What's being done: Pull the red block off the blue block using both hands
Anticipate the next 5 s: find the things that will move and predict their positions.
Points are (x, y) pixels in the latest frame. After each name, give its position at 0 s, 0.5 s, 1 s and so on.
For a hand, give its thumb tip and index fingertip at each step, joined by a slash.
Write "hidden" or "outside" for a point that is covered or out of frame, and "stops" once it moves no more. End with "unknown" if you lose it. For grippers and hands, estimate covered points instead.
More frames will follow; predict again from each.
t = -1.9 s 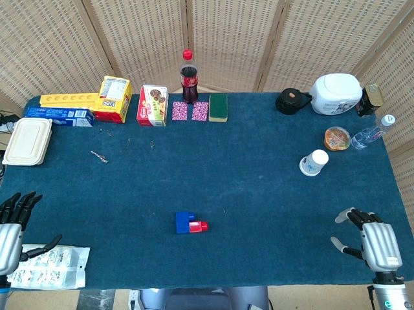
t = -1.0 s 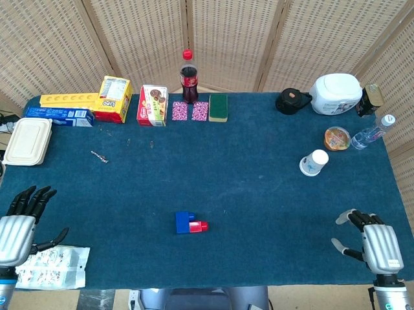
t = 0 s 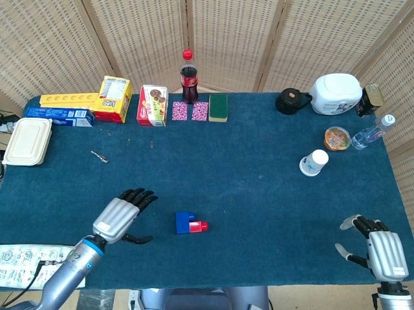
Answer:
blue block: (184, 222) (184, 222) (184, 222) (187, 220) (192, 208) (202, 195) (220, 191) (237, 195) (242, 191) stops
red block: (198, 227) (198, 227) (198, 227) (200, 225) (205, 214) (215, 203) (232, 201) (249, 206) (254, 200) (255, 196) (256, 194)
left robot hand: (152, 238)/(158, 198) (169, 243)/(173, 208) (177, 239)/(180, 207) (184, 234)/(187, 207) (189, 220)/(193, 195) (197, 207)/(206, 181) (213, 203)/(224, 176) (228, 208)/(242, 181) (235, 203)/(246, 176) (236, 201)/(244, 173) (237, 201)/(244, 173)
right robot hand: (336, 244)/(340, 228) (343, 247)/(349, 230) (346, 247)/(353, 231) (351, 248)/(358, 232) (344, 247)/(350, 230) (311, 246)/(312, 221) (290, 233)/(290, 205) (280, 223)/(280, 194) (271, 220)/(269, 190) (265, 213)/(265, 183) (261, 207)/(262, 181)

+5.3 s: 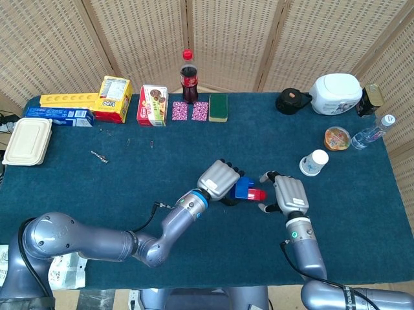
blue block: (243, 188) (244, 188) (245, 187) (244, 186) (241, 184) (235, 181) (217, 175) (197, 176) (192, 177) (193, 169) (193, 166)
red block: (256, 194) (258, 193) (259, 193) (260, 192) (267, 191) (273, 191) (274, 200) (275, 205) (286, 208) stops
left robot hand: (237, 202)/(244, 173) (239, 202)/(245, 173) (241, 201)/(246, 172) (241, 200)/(246, 172) (238, 198)/(243, 170) (232, 195)/(237, 167) (215, 188)/(218, 160) (194, 190)/(197, 162) (189, 196)/(193, 164) (175, 192)/(179, 153) (136, 192)/(134, 149)
right robot hand: (259, 205)/(260, 181) (258, 200)/(259, 184) (256, 199)/(258, 185) (257, 198)/(258, 185) (264, 197)/(266, 184) (270, 198)/(273, 185) (272, 206)/(274, 193) (272, 212)/(272, 195) (281, 209)/(280, 183) (292, 204)/(292, 180) (304, 201)/(305, 182)

